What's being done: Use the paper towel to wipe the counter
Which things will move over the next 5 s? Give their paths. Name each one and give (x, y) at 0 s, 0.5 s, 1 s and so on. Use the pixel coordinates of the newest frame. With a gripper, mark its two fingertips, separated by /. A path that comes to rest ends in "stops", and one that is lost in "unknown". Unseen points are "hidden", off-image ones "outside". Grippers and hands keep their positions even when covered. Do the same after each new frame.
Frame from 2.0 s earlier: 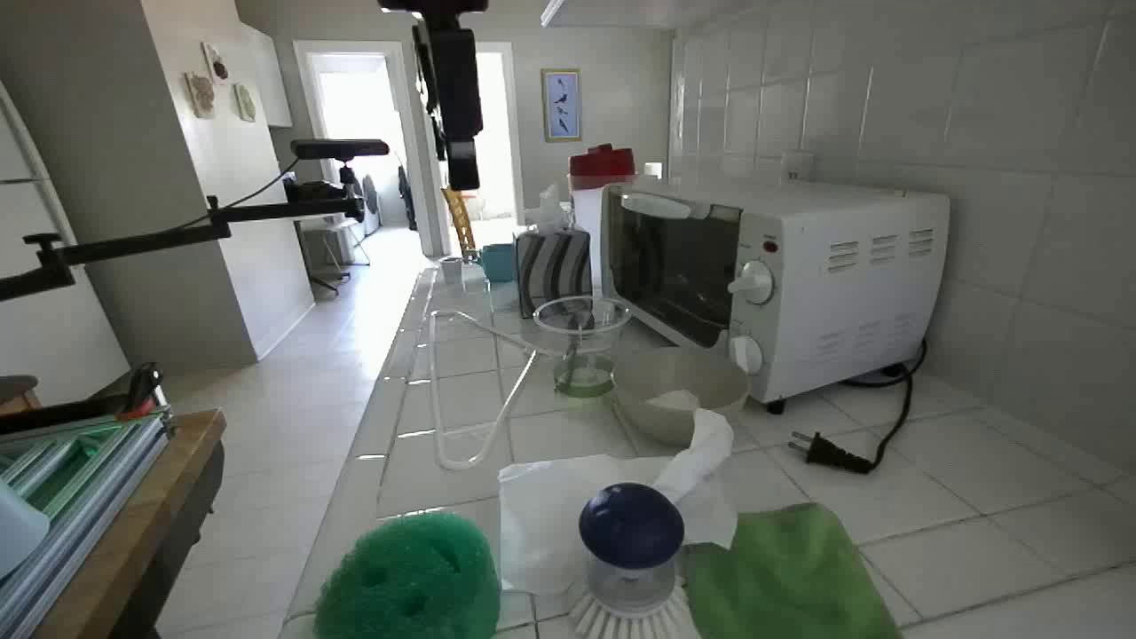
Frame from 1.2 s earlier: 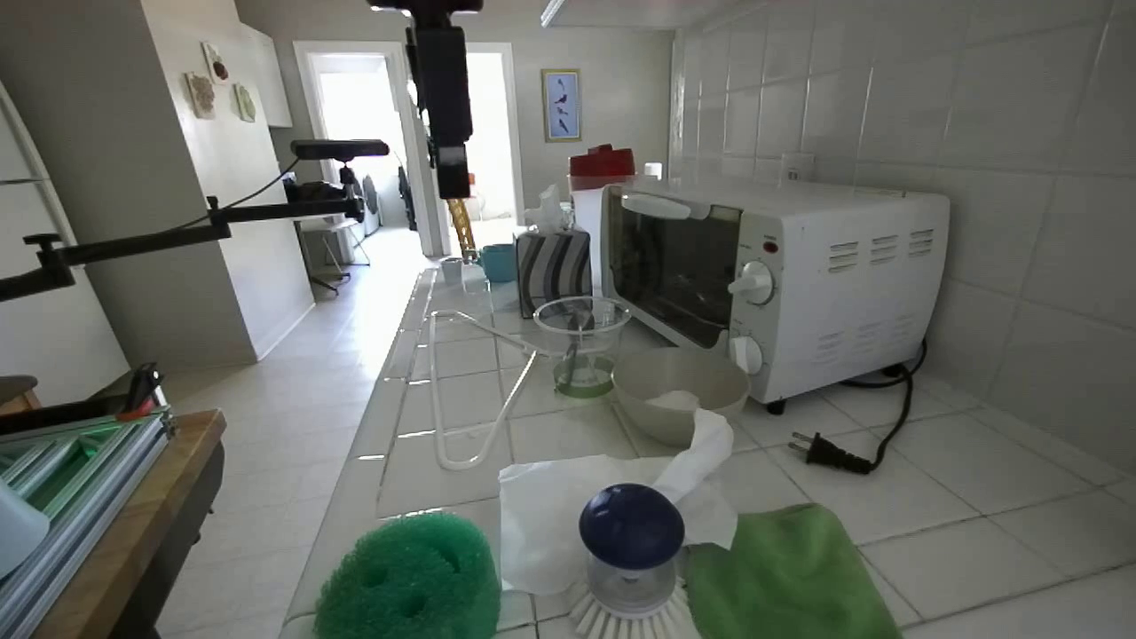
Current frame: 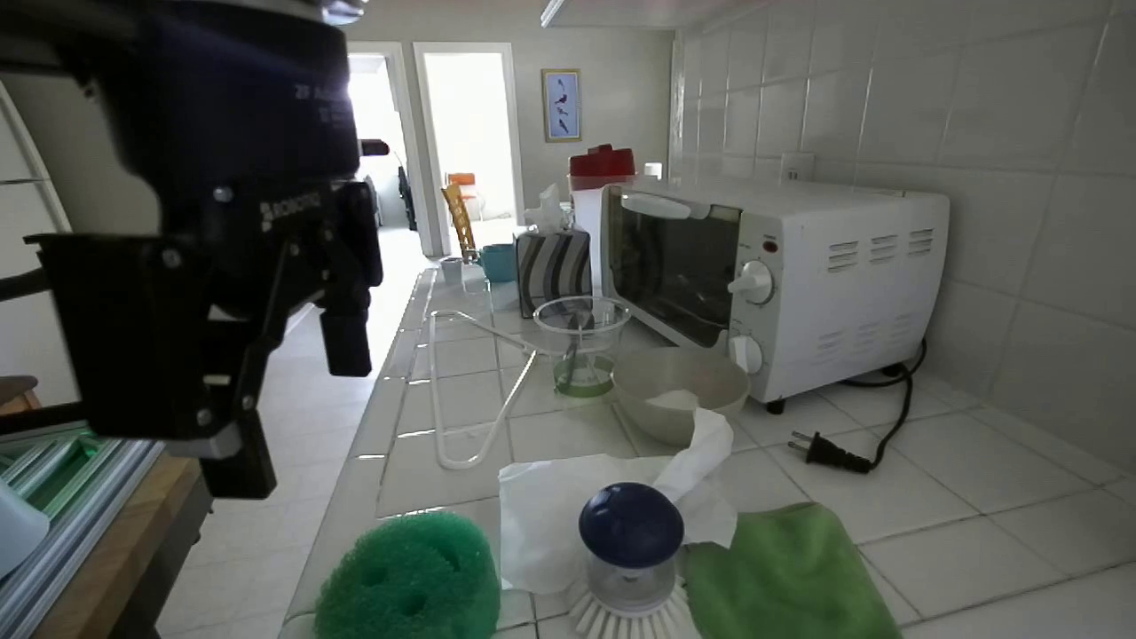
gripper: (245, 496)/(345, 384) (256, 531)/(348, 415) (382, 606)/(432, 473) (391, 574)/(446, 447) (391, 604)/(442, 468) (421, 581)/(458, 456) (423, 595)/(446, 484) (422, 606)/(440, 494) (396, 566)/(409, 467) outside/(350, 521) outside/(314, 567)

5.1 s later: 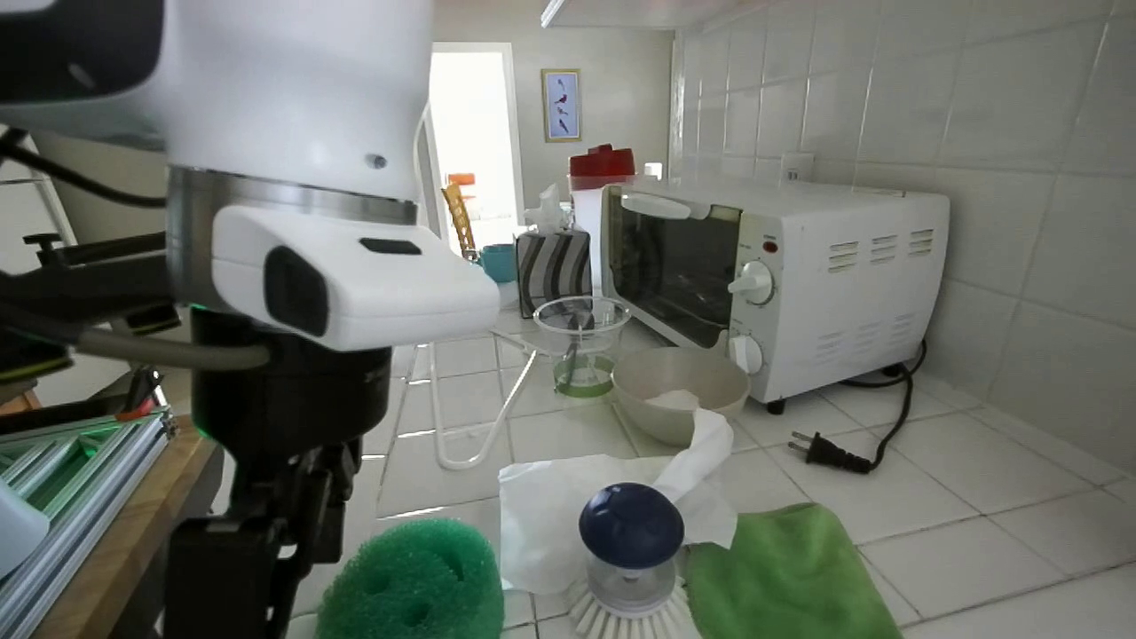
round green sponge: (410, 593) (444, 597) (451, 598) (451, 598) (451, 598) (451, 598) (452, 593) (450, 599) (449, 617) (453, 627) (454, 631)
gripper: outside/(316, 570) outside/(364, 584) outside/(388, 549) (406, 637)/(430, 521) (452, 626)/(463, 515) (480, 586)/(481, 489) (459, 614)/(463, 513) (466, 595)/(467, 548) (457, 579)/(458, 569) (457, 585)/(459, 517) (389, 574)/(413, 472)

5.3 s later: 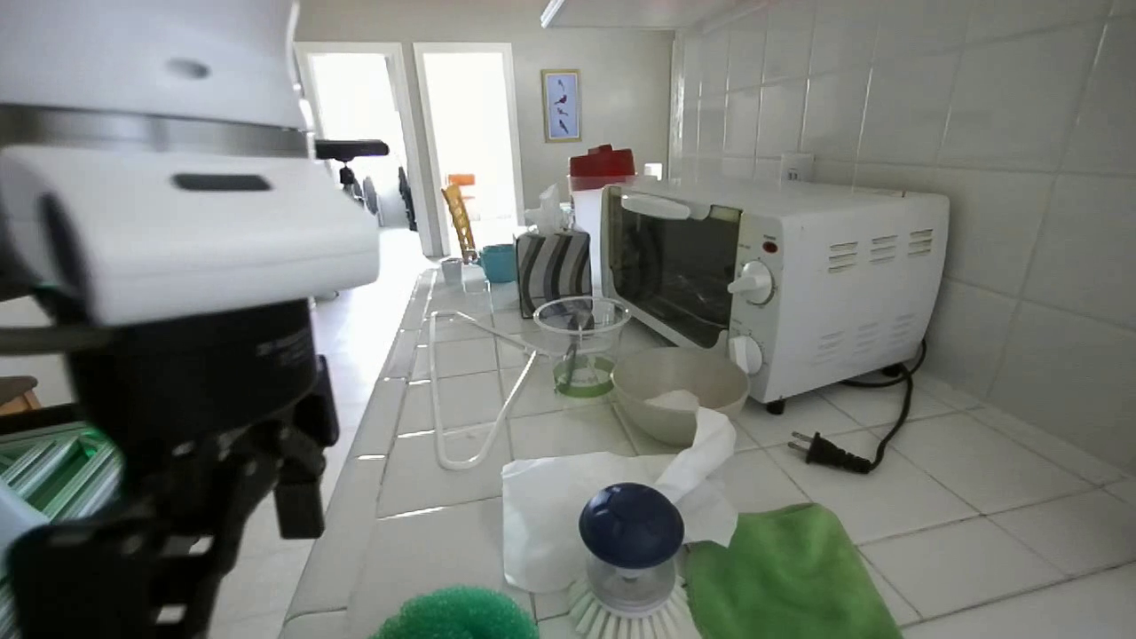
blue-topped dish brush: (632, 566) (632, 566) (632, 566) (632, 566) (632, 566) (632, 566) (632, 566) (637, 568) (660, 569) stops
green cloth: (786, 580) (786, 580) (786, 580) (786, 580) (786, 580) (786, 580) (786, 580) (788, 580) (803, 579) stops
gripper: outside/(305, 540) outside outside outside/(464, 572) (528, 504)/(530, 417) (559, 462)/(545, 387) (568, 454)/(547, 374) (569, 513)/(546, 421) (596, 527)/(566, 435) (597, 530)/(566, 440) (582, 533)/(551, 447)

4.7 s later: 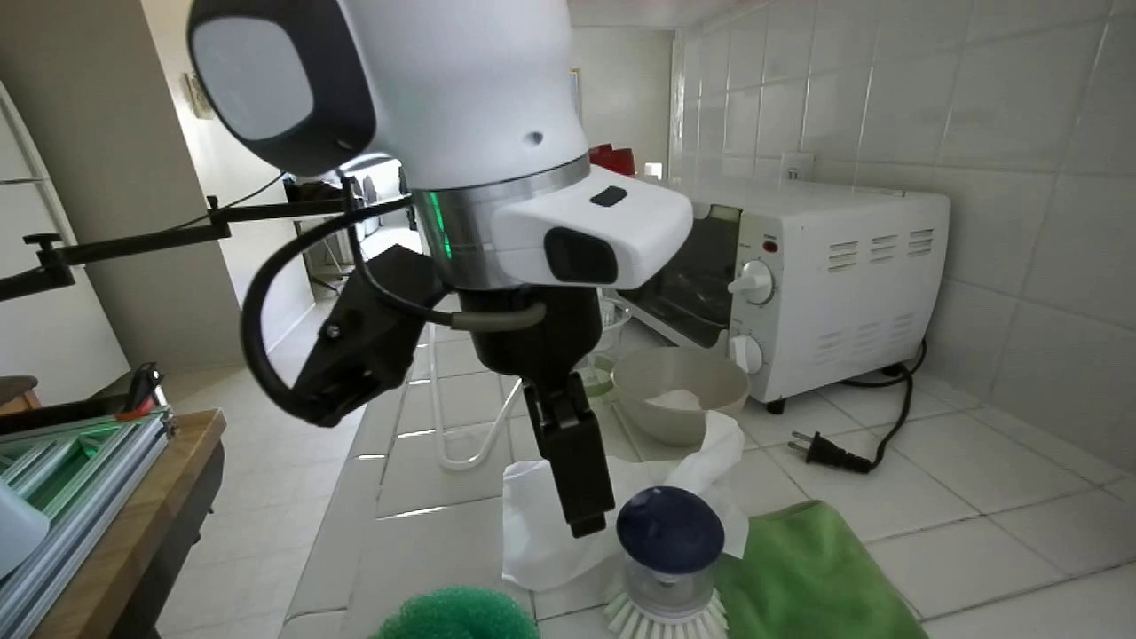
white paper towel: (621, 506) (621, 508) (624, 502) (628, 482) (613, 460) (580, 450) (564, 446) (562, 447) (550, 452) (501, 458) (477, 464)
gripper: (588, 529)/(557, 442) (575, 546)/(542, 459) (564, 556)/(546, 513) (568, 510)/(567, 509) (555, 474)/(554, 473) (514, 453)/(513, 452) (499, 450)/(498, 449) (498, 451)/(497, 450) (484, 467)/(483, 466) (435, 473)/(434, 472) (405, 488)/(404, 488)

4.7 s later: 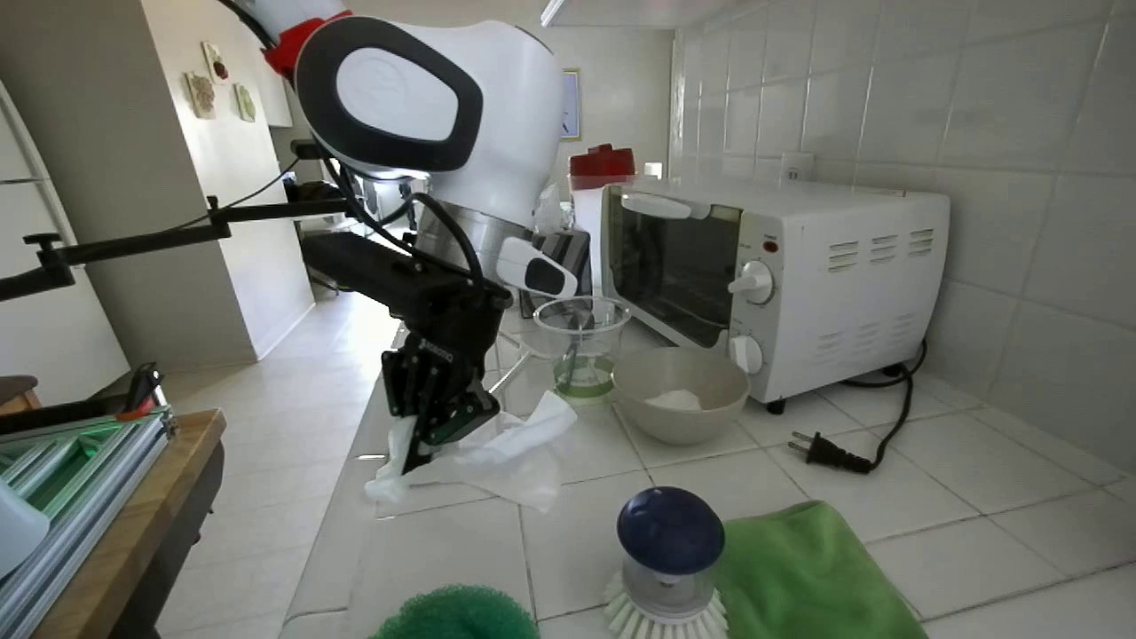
white paper towel: (479, 460) (481, 467) (557, 463) (565, 454) (566, 453) (566, 453) (551, 457) (525, 463) (522, 470) (538, 478) (566, 484)
gripper: (414, 477)/(413, 476) (419, 507)/(418, 506) (495, 501)/(494, 500) (507, 495)/(505, 495) (508, 487)/(506, 486) (506, 489)/(505, 488) (496, 492)/(494, 491) (468, 498)/(466, 497) (440, 499)/(438, 498) (450, 510)/(449, 509) (513, 535)/(511, 534)

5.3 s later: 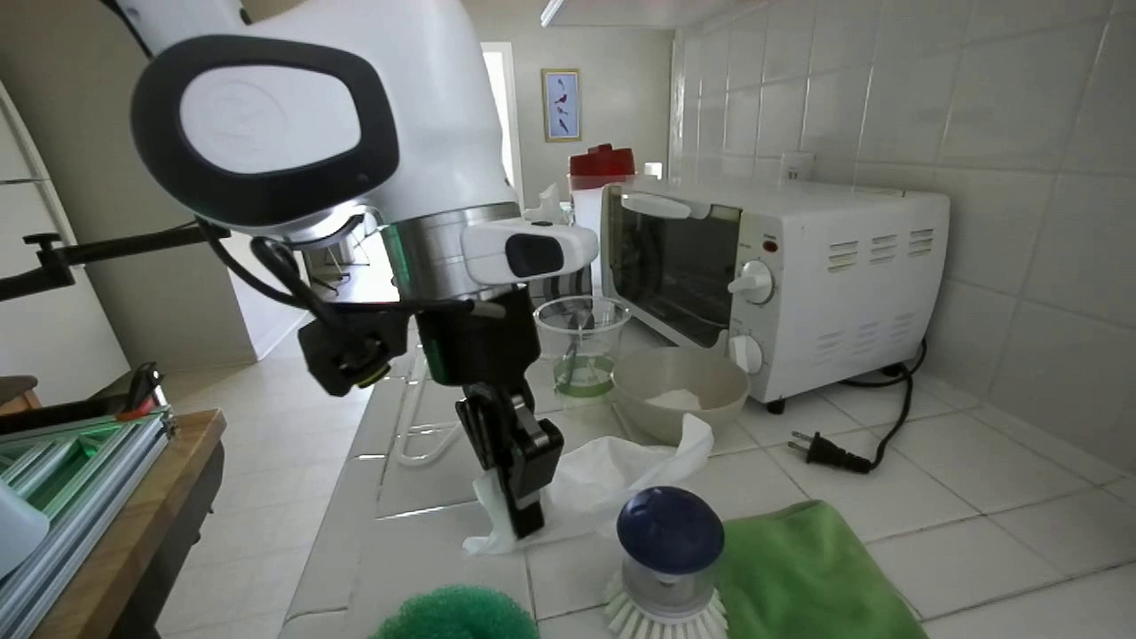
white paper towel: (589, 486) (597, 457) (582, 435) (526, 447) (518, 488) (552, 472) (559, 454) (540, 453) (534, 462) stops
gripper: (531, 529)/(530, 528) (539, 493)/(538, 493) (527, 445)/(526, 444) (473, 450)/(473, 449) (448, 500)/(447, 499) (487, 494)/(486, 493) (496, 472)/(495, 471) (476, 476)/(476, 475) (469, 493)/(469, 492) (469, 493)/(469, 492) (478, 501)/(461, 475)

